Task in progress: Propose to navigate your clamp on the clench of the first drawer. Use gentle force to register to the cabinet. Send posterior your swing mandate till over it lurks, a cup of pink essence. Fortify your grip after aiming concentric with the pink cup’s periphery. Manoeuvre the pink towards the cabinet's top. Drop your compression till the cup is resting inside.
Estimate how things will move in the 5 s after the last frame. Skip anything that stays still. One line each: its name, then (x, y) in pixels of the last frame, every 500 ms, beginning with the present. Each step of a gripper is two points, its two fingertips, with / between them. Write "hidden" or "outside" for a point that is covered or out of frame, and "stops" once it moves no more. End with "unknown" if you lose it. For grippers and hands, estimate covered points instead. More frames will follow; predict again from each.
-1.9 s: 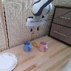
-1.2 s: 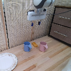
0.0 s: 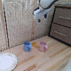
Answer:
brown fabric drawer: (63, 17) (63, 17) (63, 17) (63, 17) (63, 17) (63, 17) (63, 17) (63, 17) (63, 17) (63, 17) (62, 18)
gripper: (45, 18)/(40, 22) (47, 17)/(42, 21) (49, 17)/(45, 22) (52, 17)/(48, 23) (55, 17)/(52, 24) (58, 17)/(56, 24) (64, 15)/(62, 22) (69, 14)/(66, 20) (69, 15)/(66, 22) (68, 18)/(67, 19) (64, 19)/(63, 20)

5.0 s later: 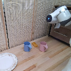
brown fabric drawer: (62, 18) (61, 19) (61, 20) (60, 20) stops
gripper: (64, 19)/(63, 20) (60, 21)/(60, 22) (60, 20)/(59, 23) (60, 16)/(58, 23) (60, 18)/(57, 25) (59, 22)/(56, 28) (59, 24)/(56, 30) (60, 26)/(55, 31) (58, 28)/(53, 33) (56, 31)/(51, 36) (55, 34)/(49, 37)

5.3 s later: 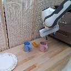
pink mug: (43, 47) (43, 47) (43, 47) (42, 46) (42, 45) (42, 45) (42, 45) (40, 43) (41, 37) (43, 29) (47, 24)
gripper: (54, 36)/(48, 39) (51, 40)/(45, 42) (49, 41)/(43, 43) (49, 42)/(44, 44) (50, 43)/(44, 44) (48, 44)/(46, 44) (46, 43)/(45, 43) (44, 43)/(44, 43) (44, 35)/(44, 35) (48, 29)/(48, 29) (52, 24)/(51, 24)

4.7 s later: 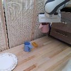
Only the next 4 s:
pink mug: (45, 27) (49, 23) (51, 19) (53, 16) (54, 11) (54, 5) (56, 0) (60, 0) (64, 0)
gripper: (49, 27)/(49, 27) (53, 22)/(53, 22) (57, 19)/(56, 19) (58, 16)/(57, 16) (57, 12)/(56, 11) (56, 3)/(56, 3) outside outside outside

